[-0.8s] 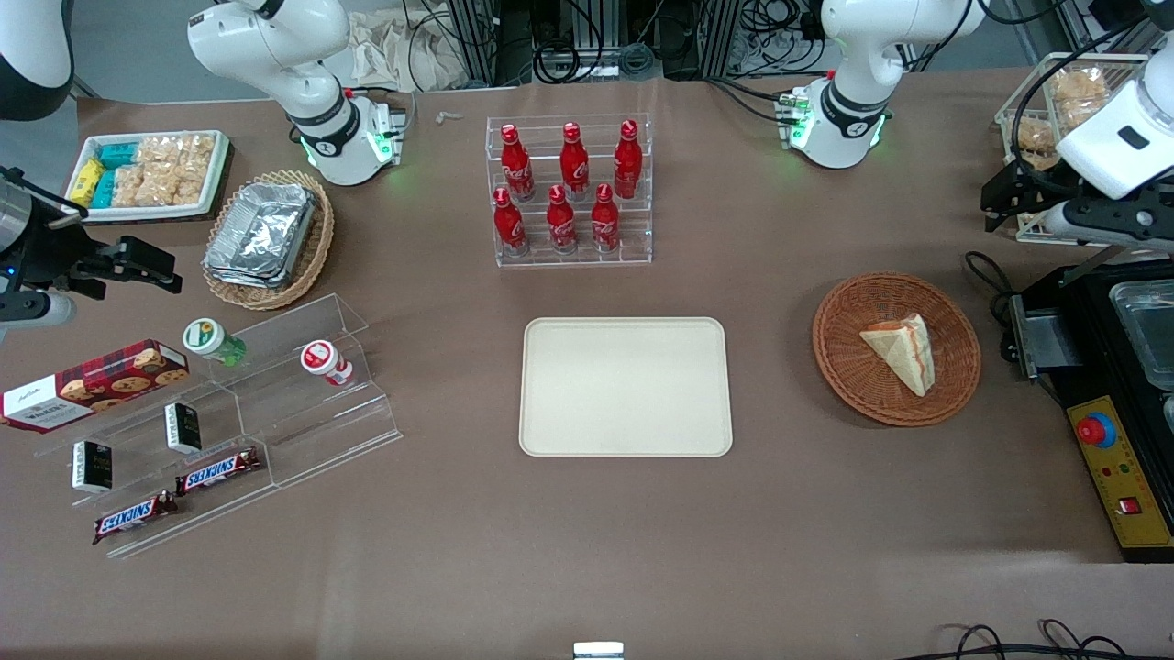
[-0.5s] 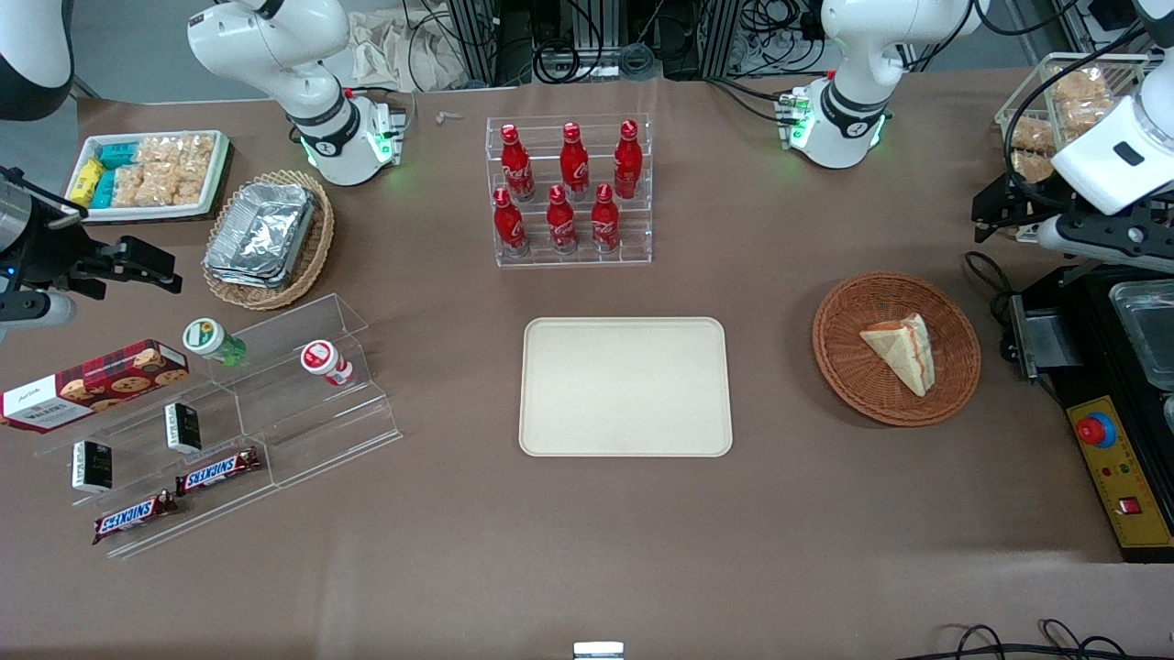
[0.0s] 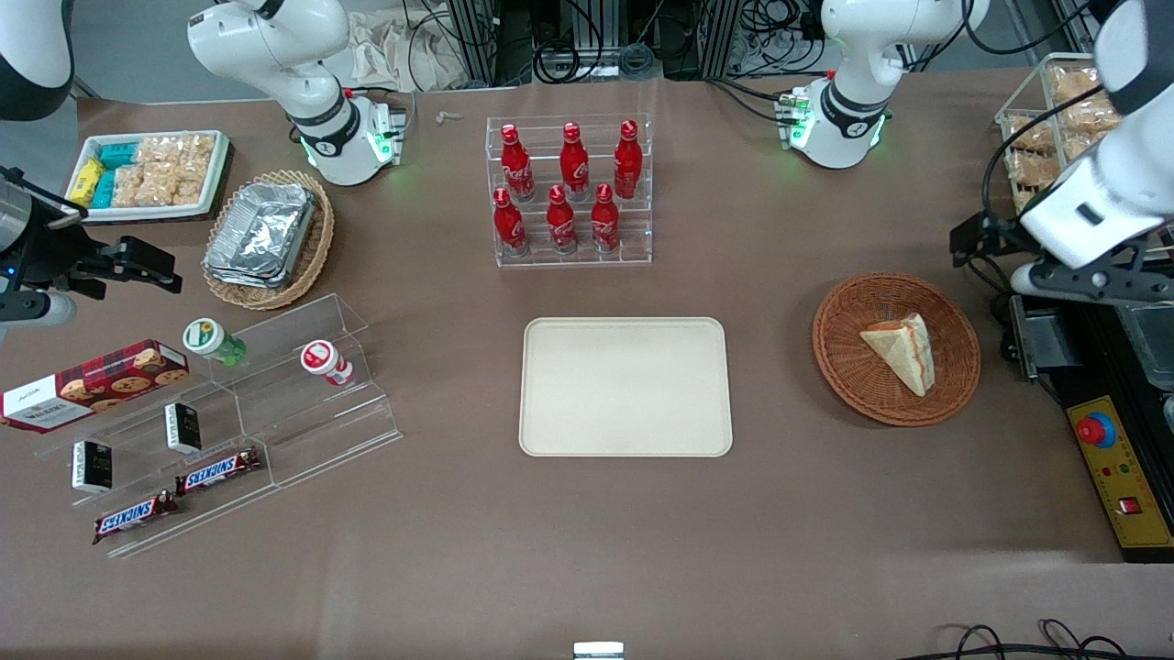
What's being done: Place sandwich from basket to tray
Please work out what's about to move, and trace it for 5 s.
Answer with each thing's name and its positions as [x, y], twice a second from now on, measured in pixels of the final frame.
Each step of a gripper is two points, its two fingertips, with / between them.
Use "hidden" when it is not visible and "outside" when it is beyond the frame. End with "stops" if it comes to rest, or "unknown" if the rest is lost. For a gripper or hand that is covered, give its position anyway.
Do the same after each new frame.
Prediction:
triangular sandwich: [903, 350] [903, 350] [903, 350] [903, 350] [903, 350] [917, 337] [825, 317] [728, 333] [697, 376] [690, 389] [690, 389]
gripper: [955, 263]/[1028, 270] [919, 311]/[971, 291] [901, 342]/[941, 319] [891, 353]/[927, 328] [900, 354]/[915, 344] [914, 334]/[924, 328] [903, 262]/[917, 258] [714, 314]/[726, 313] [683, 377]/[693, 377] [673, 384]/[702, 383] [692, 401]/[749, 389]

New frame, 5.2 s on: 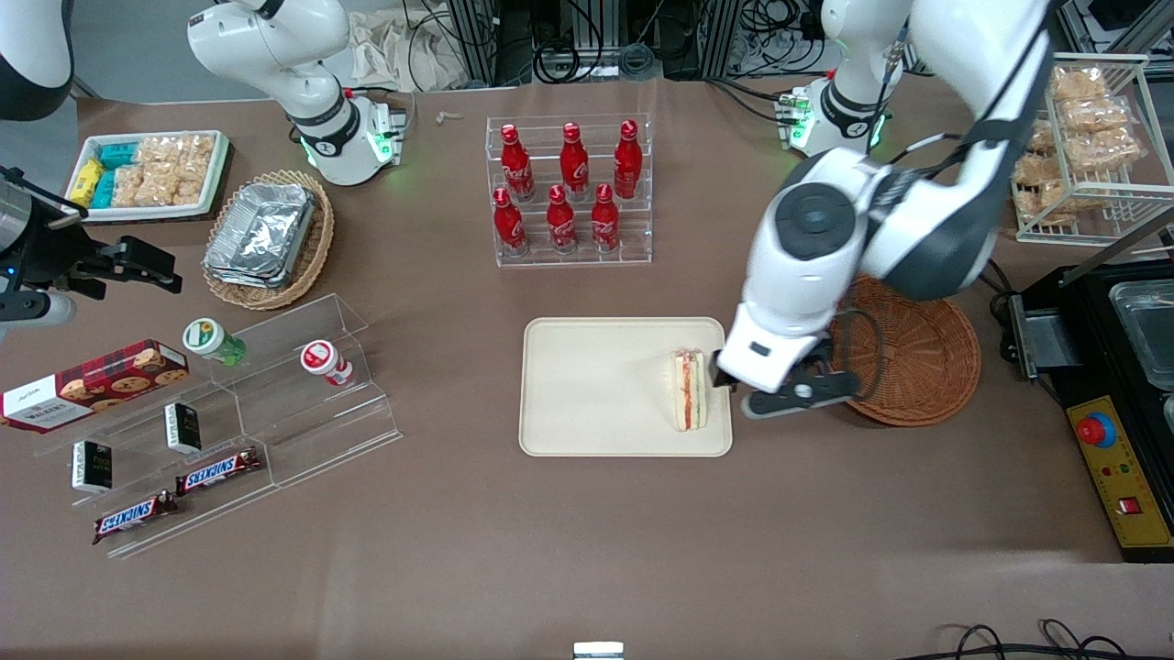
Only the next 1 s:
gripper: [733, 390]/[795, 376] [841, 381]/[911, 380] [931, 358]/[1002, 368]

